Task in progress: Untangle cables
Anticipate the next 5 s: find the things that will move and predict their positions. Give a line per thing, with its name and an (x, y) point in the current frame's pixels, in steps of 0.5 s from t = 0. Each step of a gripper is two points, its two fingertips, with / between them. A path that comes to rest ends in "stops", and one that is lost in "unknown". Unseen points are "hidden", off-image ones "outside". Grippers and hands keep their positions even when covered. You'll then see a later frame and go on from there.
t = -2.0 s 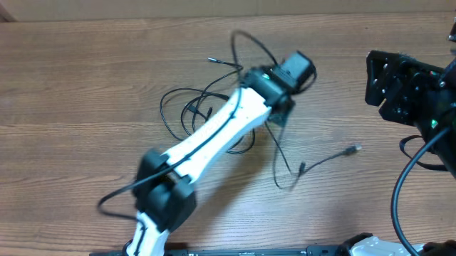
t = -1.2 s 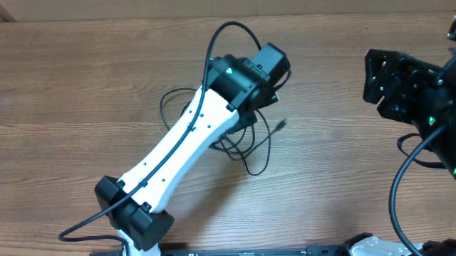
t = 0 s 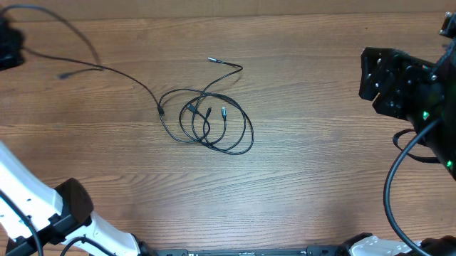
black cable with small dark plugs: (80, 60) (44, 81) (34, 93) (32, 107) stops
black cable with wide USB plug: (202, 121) (202, 121) (202, 121) (202, 121) (202, 121) (202, 121) (202, 121) (203, 121) (204, 122) (208, 106) (215, 70)
black cable with silver plugs: (216, 114) (216, 114) (216, 114) (216, 114) (216, 114) (216, 114) (216, 114) (218, 114) (220, 114) (223, 98) (226, 65)
robot's left gripper: (18, 36)/(18, 36) outside outside outside outside (87, 54)/(126, 41) (137, 100)/(172, 92) (173, 122)/(200, 115) (189, 122)/(189, 122) (198, 81)/(198, 81) (206, 36)/(206, 36)
robot's right gripper: (367, 56)/(408, 69) (361, 57)/(401, 69) (361, 57)/(401, 69) (361, 57)/(401, 69) (360, 57)/(401, 68) (354, 55)/(395, 66) (344, 59)/(387, 69) (343, 59)/(387, 69) (343, 59)/(387, 69) (341, 59)/(385, 69) (328, 59)/(371, 67)

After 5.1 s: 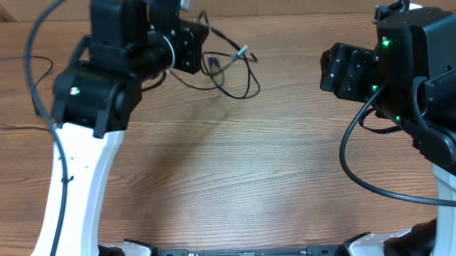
black cable with wide USB plug: (216, 65) (206, 76) (196, 72) (193, 76) (195, 71) (188, 74) (204, 83) (225, 94) (246, 104) (286, 128) (271, 144)
black cable with silver plugs: (227, 60) (219, 71) (211, 66) (209, 72) (209, 67) (206, 71) (221, 77) (239, 82) (258, 87) (289, 115) (289, 119)
robot's left gripper: (206, 30)/(206, 30) (202, 18)/(202, 18) (183, 17)/(183, 17) (183, 21)/(183, 21) (189, 20)/(189, 20) (174, 15)/(174, 15) (127, 34)/(127, 34) (94, 60)/(95, 60) (145, 63)/(148, 63) (183, 66)/(206, 74) (238, 89)/(253, 96)
robot's right gripper: (326, 60)/(368, 68) (273, 73)/(310, 72) (250, 88)/(284, 81) (234, 94)/(262, 80) (225, 92)/(239, 83) (230, 87)/(232, 86) (279, 87)/(279, 87) (349, 65)/(349, 65) (341, 69)/(341, 69) (328, 74)/(328, 74) (329, 71)/(329, 71)

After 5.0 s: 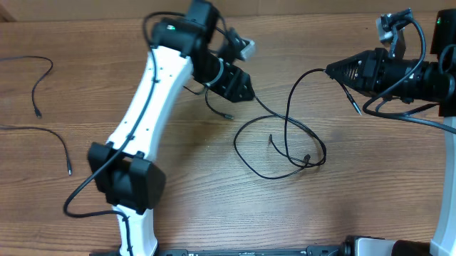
black cable with wide USB plug: (271, 144) (275, 149) (275, 149) (275, 149) (275, 149) (275, 149) (272, 146) (270, 143) (267, 123) (263, 100) (256, 87)
black cable with silver plugs: (289, 119) (271, 139) (271, 139) (271, 139) (271, 139) (270, 138) (265, 133) (261, 128) (264, 120) (266, 112) (256, 107)
robot's left gripper: (238, 89)/(253, 96) (237, 120)/(255, 128) (237, 119)/(255, 126) (295, 143)/(311, 159) (295, 163)/(303, 181) (293, 170)/(298, 183) (293, 175)/(297, 186) (288, 177)/(288, 177) (306, 104)/(307, 104) (279, 47)/(279, 47) (264, 37)/(265, 37)
robot's right gripper: (329, 71)/(329, 71) (333, 70)/(333, 70) (336, 68)/(357, 77) (350, 68)/(381, 81) (349, 70)/(381, 83) (348, 69)/(382, 83) (348, 70)/(382, 84) (349, 70)/(383, 84) (349, 69)/(385, 84) (332, 71)/(365, 82) (277, 85)/(305, 84)

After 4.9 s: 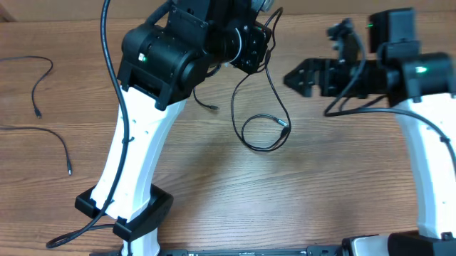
black cable with wide USB plug: (256, 87) (255, 87) (248, 50) (192, 39) (143, 45) (105, 63) (43, 81) (58, 91) (72, 101) (72, 110) (74, 125)
black cable with silver plugs: (256, 107) (256, 107) (248, 107) (249, 107) (277, 126) (333, 137) (349, 129) (346, 128) (343, 126) stops
robot's left gripper: (264, 37)/(265, 37) (261, 35)/(261, 35) (215, 16)/(216, 16) (64, 13)/(64, 13) outside outside outside outside (12, 46)/(12, 46) outside outside
robot's right gripper: (286, 81)/(316, 82) (270, 98)/(291, 97) (282, 98)/(282, 98) (303, 104)/(303, 104) (329, 121)/(329, 121) (391, 131)/(391, 131) (387, 127)/(387, 127) (383, 126)/(383, 126) stops

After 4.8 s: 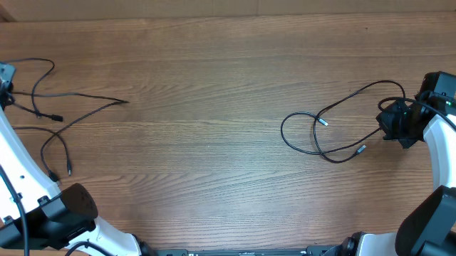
black cable with wide USB plug: (66, 116) (88, 139) (85, 156) stops
black cable with silver plugs: (342, 125) (342, 125) (315, 119) (287, 121) (272, 123) (272, 123) (272, 123) (272, 123) (259, 119) (215, 88) (107, 85)
robot's left gripper: outside outside (42, 88)/(73, 55) (108, 68)/(147, 52) (192, 72)/(231, 75) (226, 105)/(255, 113) (217, 122)/(242, 124) (222, 130)/(238, 130) (229, 133)/(229, 133) (156, 52)/(156, 52) (44, 71)/(45, 71)
robot's right gripper: (382, 125)/(382, 125) (381, 125)/(381, 125) (341, 114)/(341, 114) (287, 114)/(303, 122) (328, 111)/(351, 135) (358, 118)/(379, 145) stops

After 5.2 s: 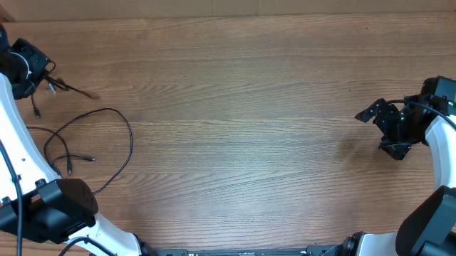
black cable with silver plugs: (64, 84) (84, 83) (76, 90) stops
robot's left gripper: (45, 71)/(45, 71) (38, 60)/(66, 34) (43, 69)/(73, 43) (51, 72)/(90, 46) stops
robot's right gripper: (358, 117)/(380, 143) (358, 117)/(380, 143) (354, 121)/(376, 147) (331, 107)/(361, 123) (322, 106)/(362, 108) (334, 92)/(378, 97) (357, 96)/(399, 96) (339, 128)/(376, 124) (321, 145)/(353, 141) (318, 147)/(349, 141) (318, 147)/(349, 141)

